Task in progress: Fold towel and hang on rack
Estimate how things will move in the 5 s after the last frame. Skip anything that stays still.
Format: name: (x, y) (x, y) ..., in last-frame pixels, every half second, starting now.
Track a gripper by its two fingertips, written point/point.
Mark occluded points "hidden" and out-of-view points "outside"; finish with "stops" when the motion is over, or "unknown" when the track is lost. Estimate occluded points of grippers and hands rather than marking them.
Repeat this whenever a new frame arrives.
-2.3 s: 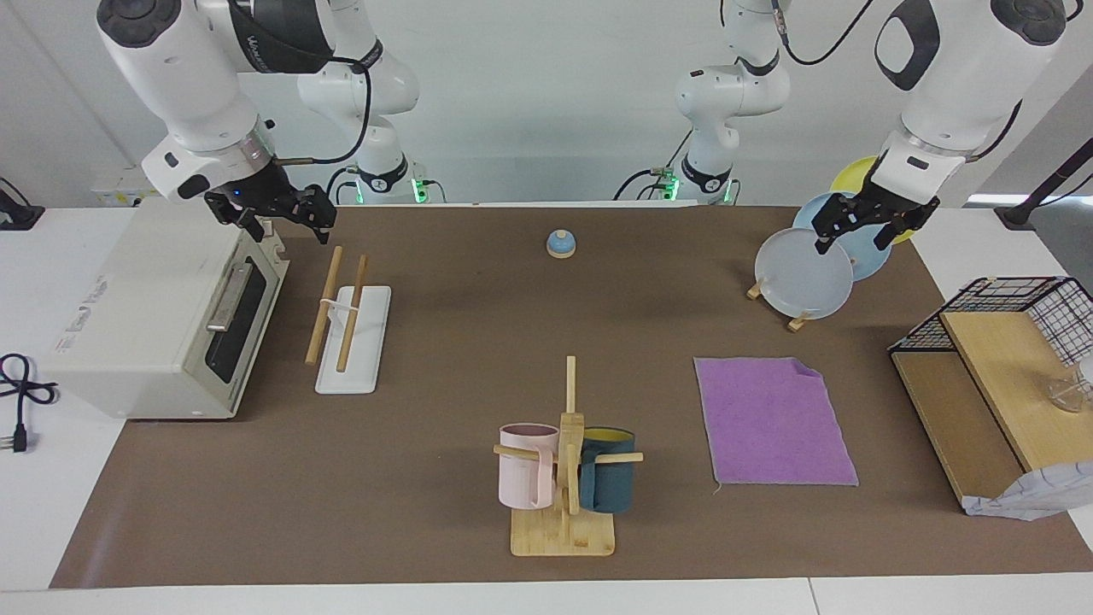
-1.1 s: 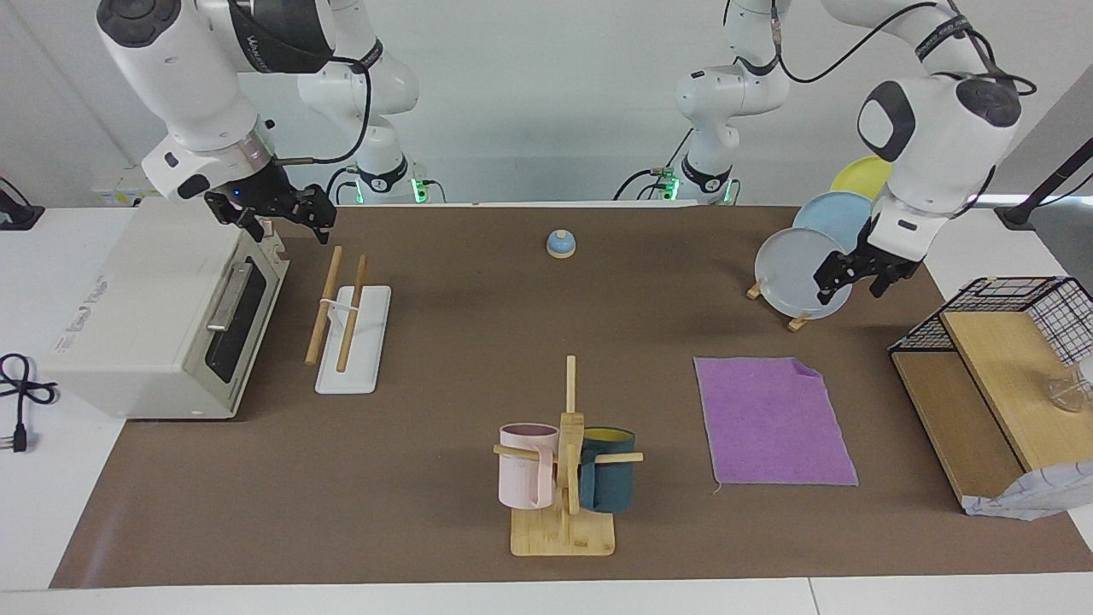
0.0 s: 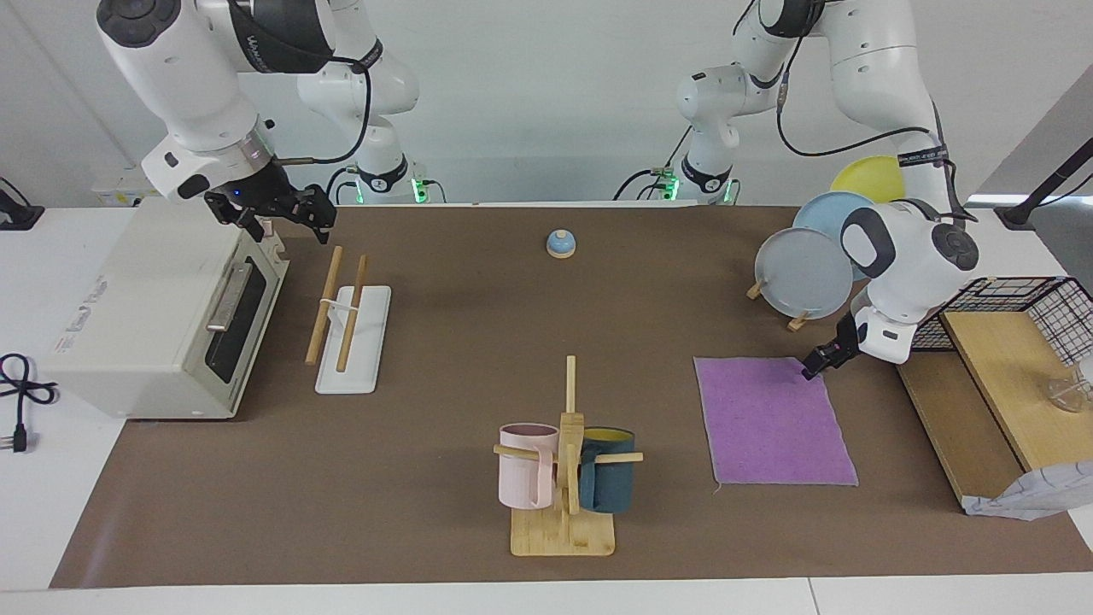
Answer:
purple and grey towel: (774, 420) (774, 420) (774, 420) (774, 420) (774, 420) (776, 420) (753, 415) (734, 412) stops
robot's left gripper: (810, 377)/(835, 366) (809, 378)/(831, 367) (809, 378)/(824, 370) (812, 376)/(819, 372) (815, 374)/(815, 374) (828, 371)/(828, 371) (711, 359)/(712, 359) (706, 363)/(707, 363) (697, 359)/(732, 362) (743, 366)/(789, 371) (739, 374)/(778, 380)

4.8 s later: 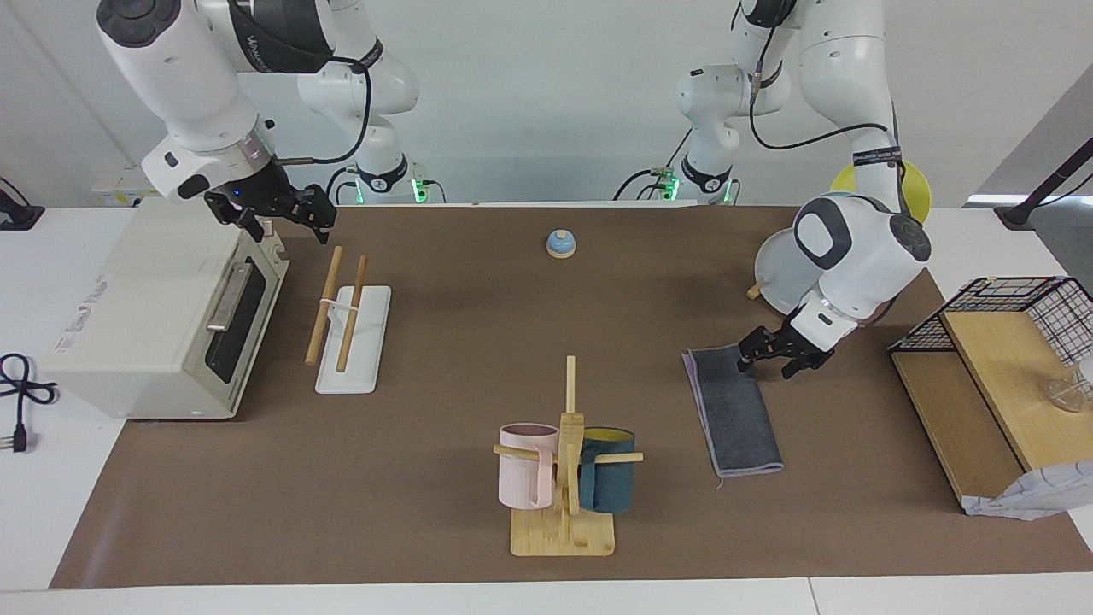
purple and grey towel: (734, 412) (734, 412) (734, 412) (734, 412) (733, 410) (745, 411) (733, 362) (692, 334) (649, 317) (615, 306) (612, 307)
robot's left gripper: (744, 370)/(786, 376) (733, 378)/(771, 384) (734, 380)/(762, 384) (739, 382)/(755, 384) (744, 382)/(745, 382) (755, 373)/(755, 373) (737, 350)/(738, 350) (714, 313)/(714, 312) (672, 298)/(671, 297) (632, 287)/(631, 286) (619, 284)/(618, 283)
robot's right gripper: (262, 236)/(322, 239) (262, 236)/(322, 239) (262, 236)/(322, 239) (262, 236)/(322, 239) (262, 236)/(322, 239) (262, 236)/(322, 239) (302, 239)/(358, 236) (396, 242)/(429, 250) (510, 229)/(516, 255) (565, 242)/(569, 270) (578, 263)/(582, 294)

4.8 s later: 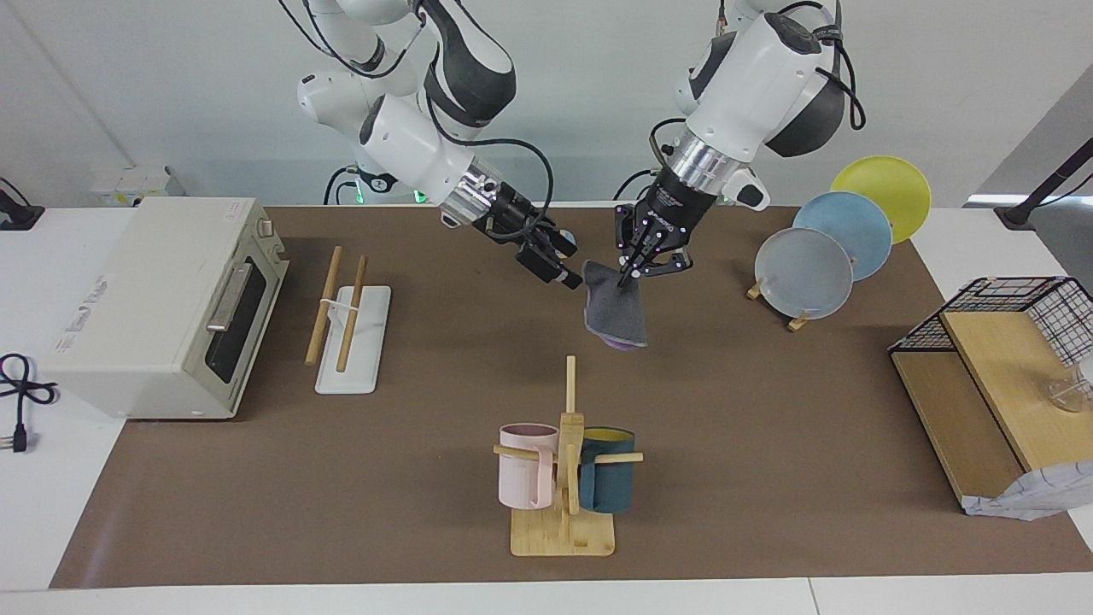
purple and grey towel: (615, 307) (606, 306) (606, 307) (606, 309) (605, 309) (581, 317) (486, 333) (389, 339) (341, 325) (323, 318) (337, 319)
robot's left gripper: (623, 285)/(622, 284) (615, 284)/(615, 284) (616, 284)/(615, 284) (617, 285)/(616, 284) (617, 285)/(616, 285) (625, 293)/(606, 274) (664, 308)/(622, 269) (740, 334)/(705, 295) (783, 335)/(774, 300) (814, 323)/(835, 297) (831, 303)/(873, 286)
robot's right gripper: (573, 255)/(577, 284) (587, 271)/(590, 303) (589, 277)/(591, 308) (605, 289)/(606, 304) (601, 299)/(601, 300) (589, 297)/(590, 298) (491, 311)/(493, 312) (383, 319)/(385, 320) (320, 298)/(322, 299) (292, 291)/(294, 292) (273, 289)/(294, 292)

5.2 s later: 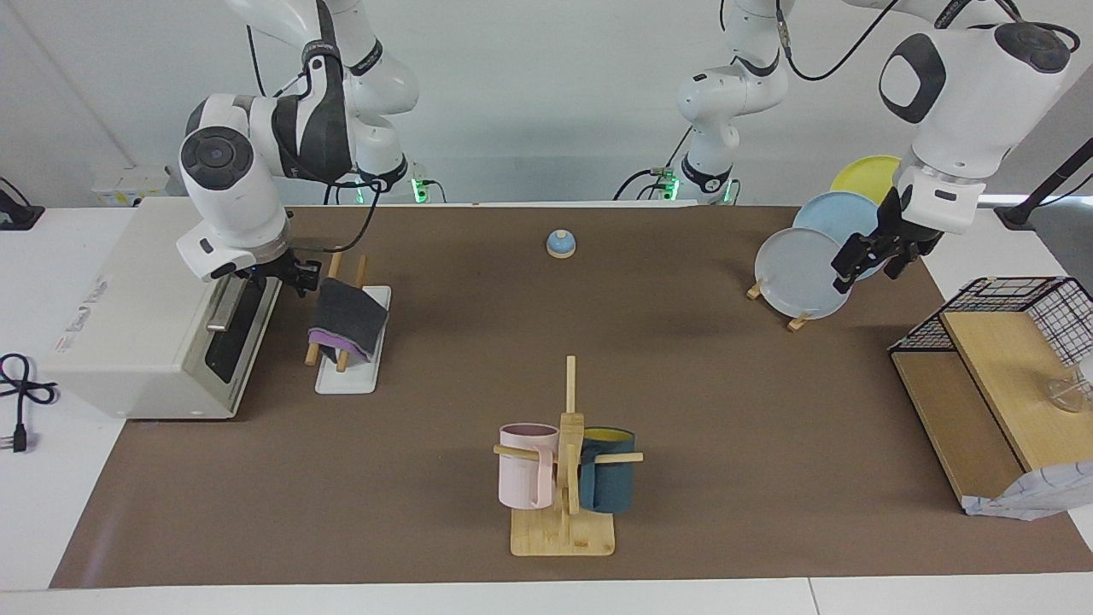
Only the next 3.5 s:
robot's left gripper: (844, 288)/(891, 274) (820, 260)/(872, 253) (815, 246)/(871, 245) stops
robot's right gripper: (264, 286)/(302, 292) (261, 277)/(318, 284) (272, 260)/(333, 265) (265, 257)/(327, 262) (259, 250)/(320, 255) (259, 253)/(320, 258) (274, 255)/(334, 257) (277, 254)/(337, 255)

